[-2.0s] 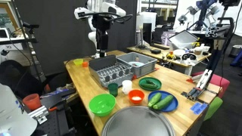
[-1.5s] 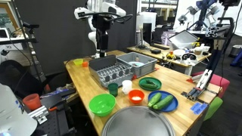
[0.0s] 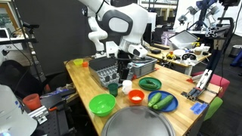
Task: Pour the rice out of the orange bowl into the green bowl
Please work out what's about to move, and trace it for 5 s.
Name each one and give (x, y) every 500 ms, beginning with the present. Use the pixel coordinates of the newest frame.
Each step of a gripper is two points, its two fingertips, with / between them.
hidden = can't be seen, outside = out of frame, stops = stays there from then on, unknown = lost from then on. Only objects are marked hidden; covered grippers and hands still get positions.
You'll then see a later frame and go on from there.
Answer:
orange bowl: (136, 97) (136, 97) (136, 97) (136, 97) (136, 97) (136, 97) (137, 97) (138, 95) (139, 91) (133, 94) (120, 99)
white rice: (137, 98) (137, 98) (137, 98) (137, 98) (137, 98) (137, 98) (137, 99) (138, 96) (139, 93) hidden hidden
gripper: (121, 83)/(119, 73) (127, 86)/(124, 76) (137, 97)/(134, 87) (138, 103)/(136, 92) (140, 106)/(137, 96) (140, 107)/(138, 99) (139, 105)/(139, 103) (140, 101)/(139, 100) (143, 97)/(142, 96) (140, 99)/(139, 98) (125, 105)/(124, 104)

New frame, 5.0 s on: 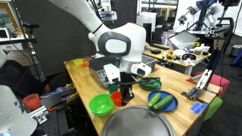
orange bowl: (120, 99) (116, 99) (115, 99) (108, 100) (100, 99) (100, 101) (103, 103) (106, 102) (104, 101) (101, 100) (101, 99)
gripper: (125, 105)/(124, 104) (120, 106)/(120, 105) (120, 106)/(120, 105) (113, 107)/(113, 106) (104, 102)/(104, 101) (104, 102)/(103, 102) (106, 102)/(106, 102) (109, 100)/(109, 100) (107, 99)/(107, 99) (104, 97)/(103, 98) (105, 96)/(105, 96)

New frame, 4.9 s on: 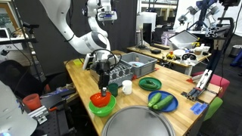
orange bowl: (101, 99) (103, 100) (104, 99) (106, 99) (106, 99) (106, 99) (105, 99) (105, 98) (102, 96) (99, 95) (96, 94)
gripper: (105, 96)/(104, 96) (108, 96)/(107, 96) (109, 94)/(108, 95) (111, 93)/(110, 94) (111, 94)/(111, 95) (111, 94)/(110, 94) (111, 94)/(110, 94) (111, 93)/(110, 94) (107, 90)/(107, 91) (103, 89)/(103, 90) (101, 87)/(100, 88)

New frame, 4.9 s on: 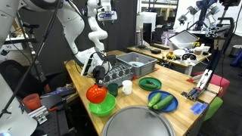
orange bowl: (96, 94) (97, 92) (99, 94) (98, 91) (98, 88) (97, 84) (98, 83) (98, 83) (103, 89) (109, 97) (109, 100)
green bowl: (102, 105) (102, 105) (102, 105) (102, 105) (102, 105) (102, 105) (102, 105) (102, 105) (102, 105) (105, 104) (108, 102)
gripper: (101, 87)/(100, 88) (101, 85)/(101, 86) (103, 87)/(103, 88) (102, 82)/(101, 83) (101, 80)/(101, 81) (102, 77)/(101, 78) (103, 75)/(103, 76) (104, 75)/(103, 77) (109, 82)/(108, 83) (116, 92)/(115, 92) (118, 96)/(117, 97)

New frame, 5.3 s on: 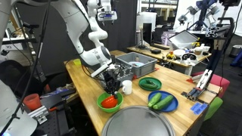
orange bowl: (109, 102) (109, 100) (112, 98) (114, 96) (117, 95) (119, 95) (121, 95) (123, 92) (125, 89) (127, 86) (133, 88)
gripper: (116, 98)/(115, 99) (115, 96)/(114, 96) (117, 92)/(116, 93) (119, 91)/(118, 91) (119, 89)/(118, 90) (125, 93)/(125, 93) (126, 93)/(125, 93) (126, 93)/(125, 93) (130, 91)/(129, 90) (133, 89)/(132, 88) (139, 90)/(139, 90)

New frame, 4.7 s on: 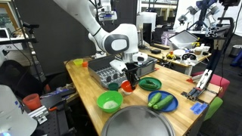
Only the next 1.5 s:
orange bowl: (128, 86) (135, 89) (135, 96) (136, 97)
gripper: (134, 89)/(133, 89) (141, 92)/(140, 91) (140, 100)/(139, 99) (143, 100)/(139, 96)

